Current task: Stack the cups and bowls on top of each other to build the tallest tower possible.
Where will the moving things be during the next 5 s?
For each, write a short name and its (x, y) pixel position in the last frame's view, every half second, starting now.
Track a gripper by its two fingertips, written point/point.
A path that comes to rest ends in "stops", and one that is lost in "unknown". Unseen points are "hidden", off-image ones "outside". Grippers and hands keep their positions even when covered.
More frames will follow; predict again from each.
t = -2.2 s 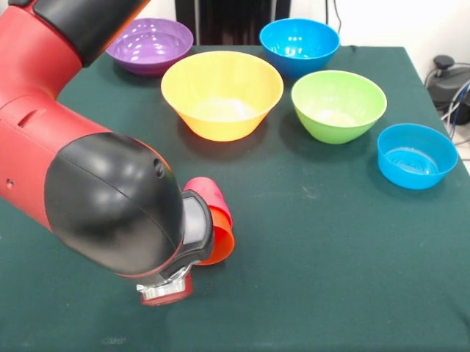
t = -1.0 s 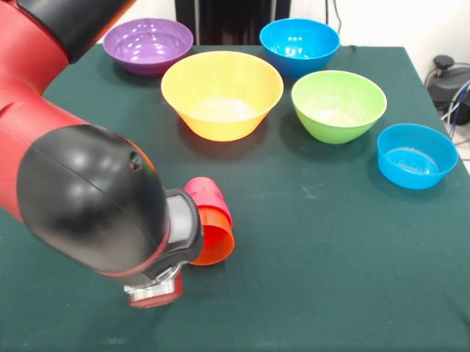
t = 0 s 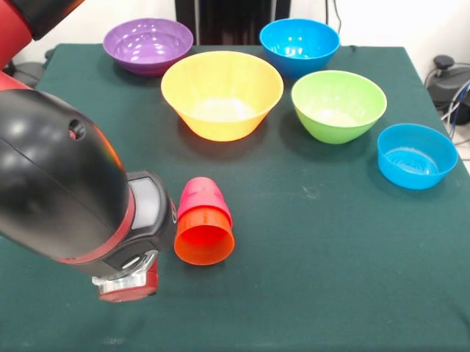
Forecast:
orange cup: (204, 230) (204, 230) (204, 230) (204, 230) (204, 227) (203, 223) (203, 223) (203, 222) (206, 222) (209, 219) (217, 215)
pink cup: (203, 206) (203, 206) (203, 206) (203, 206) (209, 205) (215, 205) (215, 205) (214, 204) (216, 203) (220, 202) (236, 205)
gripper: (150, 284)/(147, 252) (155, 291)/(153, 258) (162, 296)/(160, 262) (174, 294)/(172, 261) (199, 266)/(195, 235) (203, 265)/(198, 234) (204, 265)/(199, 234) (206, 264)/(201, 234) (214, 266)/(209, 237) (217, 266)/(212, 238) (214, 247)/(214, 247)

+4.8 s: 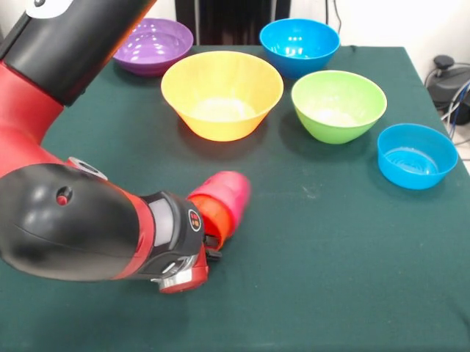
orange cup: (210, 218) (223, 212) (233, 207) (254, 194) (266, 177) (270, 168) (283, 147) (326, 111) (339, 94) (308, 97) (297, 108)
pink cup: (222, 202) (248, 207) (257, 205) (277, 193) (284, 184) (285, 179) (288, 174) (309, 170) stops
gripper: (214, 252)/(213, 249) (215, 245)/(215, 245) (217, 239)/(217, 239) (241, 224)/(241, 224) (259, 206)/(259, 206) (262, 180)/(262, 180) (276, 154)/(276, 154) (329, 120)/(329, 120) (354, 100)/(354, 100) (325, 96)/(325, 96) (302, 110)/(302, 110)

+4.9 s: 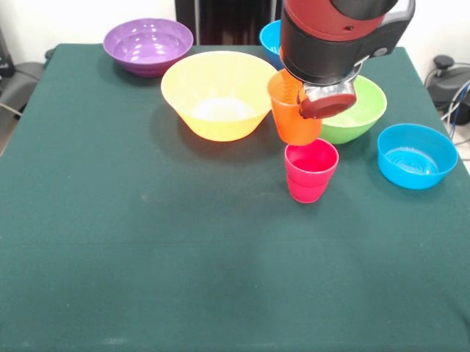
orange cup: (295, 107) (309, 113) (316, 119) (313, 127) (312, 134) (311, 137) (311, 138) (310, 144) (308, 152) (299, 159) (266, 177)
pink cup: (311, 169) (311, 169) (311, 169) (311, 169) (311, 169) (311, 169) (311, 169) (310, 170) (308, 169) (300, 172) (282, 180)
gripper: (302, 110)/(302, 110) (315, 118)/(315, 118) (327, 122)/(327, 122) (322, 131)/(322, 131) (320, 138)/(320, 138) (321, 139)/(321, 139) (320, 140)/(320, 140) (319, 145)/(319, 145) (314, 157)/(314, 157) (304, 174)/(304, 174) (258, 207)/(258, 207)

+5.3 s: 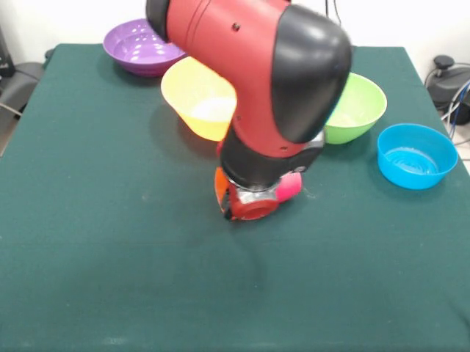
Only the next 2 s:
orange cup: (246, 188) (238, 162) (234, 150) stops
pink cup: (271, 184) (259, 163) (254, 150) stops
gripper: (235, 213)/(235, 213) (206, 206)/(206, 206) (207, 197)/(207, 197) (195, 178)/(195, 178) (169, 141)/(169, 141)

